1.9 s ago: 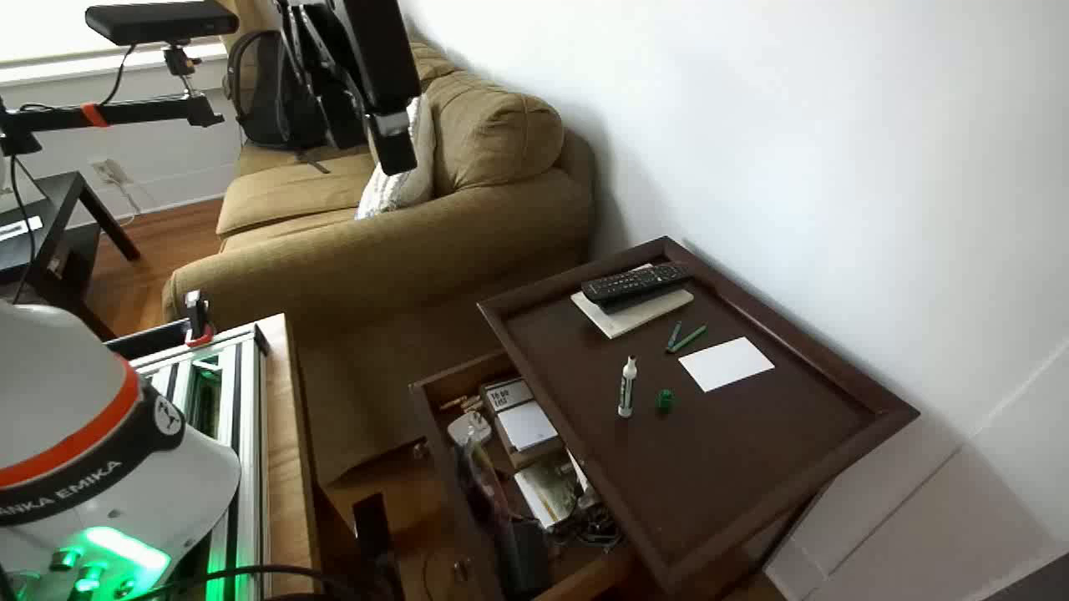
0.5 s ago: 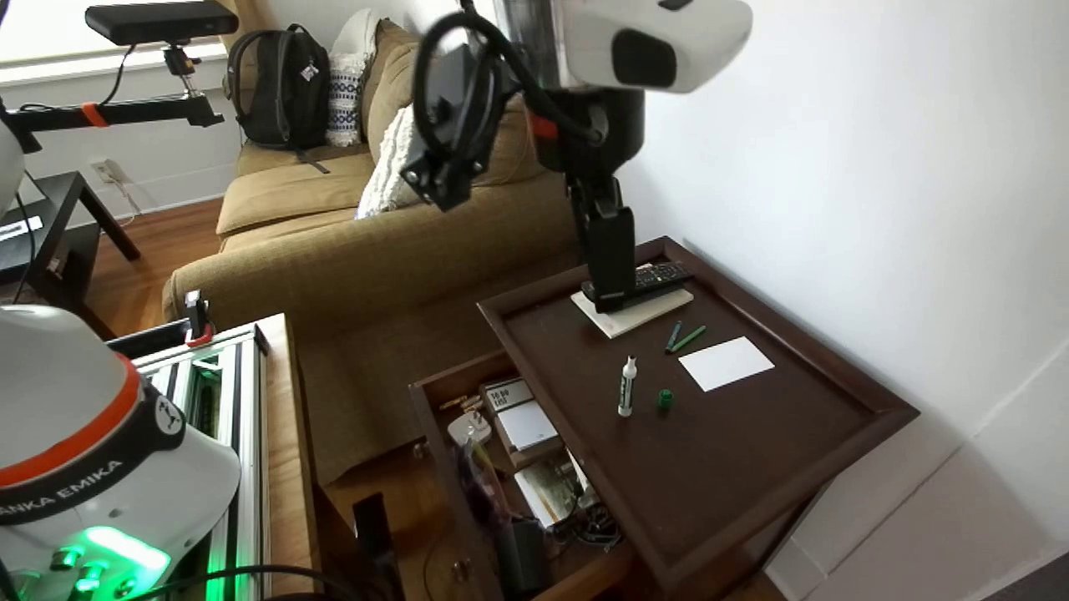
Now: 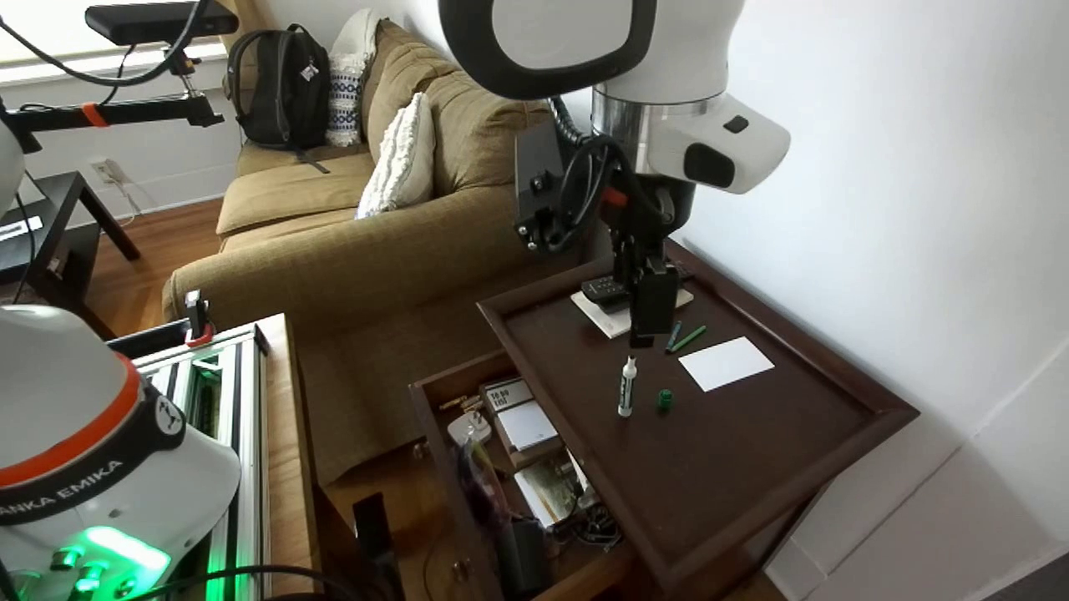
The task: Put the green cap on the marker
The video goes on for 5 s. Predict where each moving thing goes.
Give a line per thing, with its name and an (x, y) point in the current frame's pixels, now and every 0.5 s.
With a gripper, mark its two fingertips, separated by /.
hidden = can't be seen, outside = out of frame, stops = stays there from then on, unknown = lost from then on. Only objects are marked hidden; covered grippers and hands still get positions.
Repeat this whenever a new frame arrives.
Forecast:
green marker cap: (665, 401) (665, 401) (665, 401) (665, 401) (665, 401) (665, 401) (665, 400) (665, 399) (665, 398) (670, 392) (675, 354)
gripper: (641, 344)/(623, 285) (648, 348)/(630, 288) (669, 389)/(653, 329) (683, 416)/(667, 359) (683, 416)/(670, 364) (674, 407)/(668, 383) (671, 411)/(665, 384) (666, 411)/(661, 389) (669, 406)/(665, 390) (671, 401)/(669, 391) (689, 363)/(686, 353)

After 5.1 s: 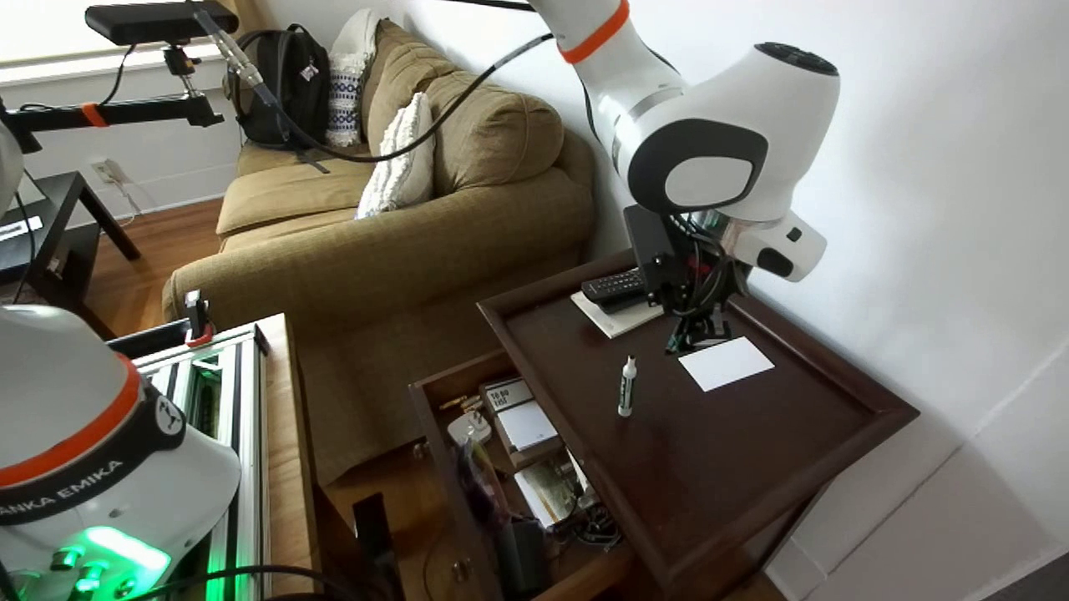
green marker cap: (676, 342) (653, 324) (638, 332) (630, 343) (633, 347) (632, 349) (631, 352) (632, 352) stops
gripper: (686, 350)/(683, 340) (656, 331)/(652, 321) (642, 342)/(639, 331) (632, 350)/(629, 339) (635, 354)/(632, 343) (636, 353)/(633, 342) (633, 358)/(629, 346) (634, 358)/(630, 347) stops

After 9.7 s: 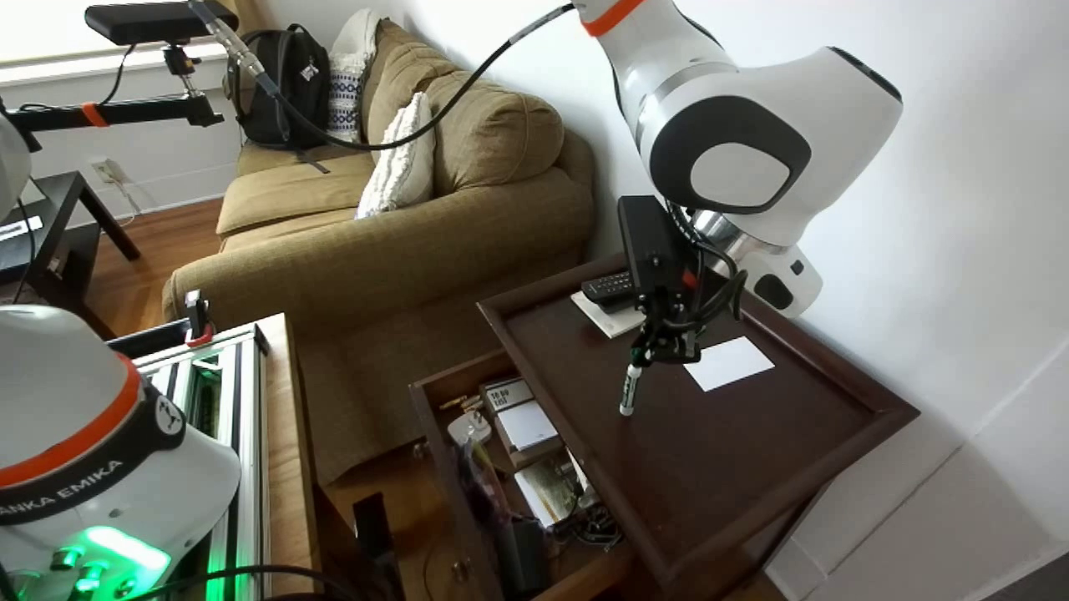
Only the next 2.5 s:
gripper: (641, 366)/(639, 355) (638, 372)/(636, 361) (636, 373)/(634, 359) (647, 388)/(636, 346) (693, 347)/(668, 298) (703, 289)/(672, 247)

